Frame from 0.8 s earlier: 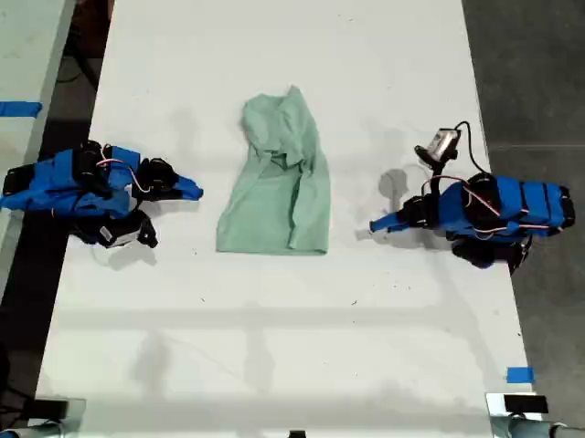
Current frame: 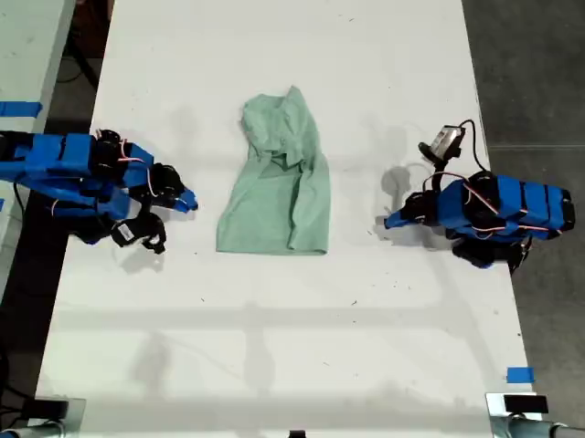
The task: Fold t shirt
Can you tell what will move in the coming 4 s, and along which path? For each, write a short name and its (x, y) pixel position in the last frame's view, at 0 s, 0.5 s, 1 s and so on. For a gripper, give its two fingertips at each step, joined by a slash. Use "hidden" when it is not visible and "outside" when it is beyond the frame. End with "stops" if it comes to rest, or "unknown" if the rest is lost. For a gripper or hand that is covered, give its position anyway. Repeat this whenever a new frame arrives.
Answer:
robot's left gripper: (189, 210)/(191, 210) (217, 228)/(234, 232) (222, 232)/(224, 232) (248, 224)/(249, 224) (277, 234)/(292, 239) (231, 195)/(235, 193) (199, 202)/(199, 202) (199, 201)/(199, 201) (197, 223)/(201, 221)

